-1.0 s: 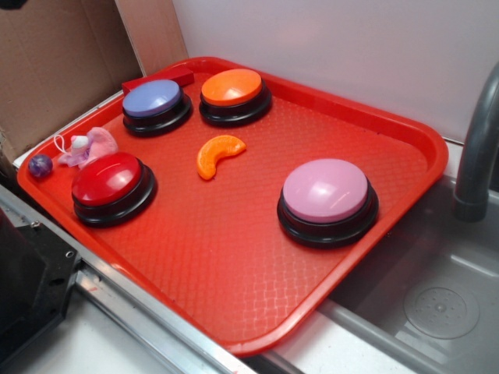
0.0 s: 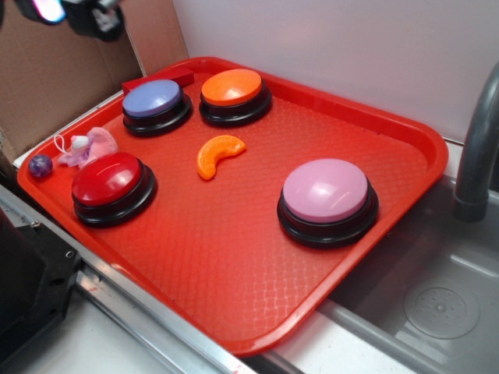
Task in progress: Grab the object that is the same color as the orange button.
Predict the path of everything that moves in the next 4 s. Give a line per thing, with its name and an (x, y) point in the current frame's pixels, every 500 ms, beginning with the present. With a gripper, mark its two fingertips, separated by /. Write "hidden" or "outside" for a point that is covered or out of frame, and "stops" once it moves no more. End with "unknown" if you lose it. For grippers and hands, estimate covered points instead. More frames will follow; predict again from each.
orange toy fruit slice: (217, 153) (217, 153) (217, 153) (217, 154) (217, 155) (214, 154) (197, 149) (192, 151) (189, 152)
robot's right gripper: (66, 27)/(113, 37) (150, 80)/(198, 92) (190, 127)/(238, 140) (196, 145)/(242, 159) (195, 150)/(241, 162) (189, 153)/(230, 158) (190, 153)/(216, 157) (191, 153)/(214, 157) (182, 129)/(206, 132)

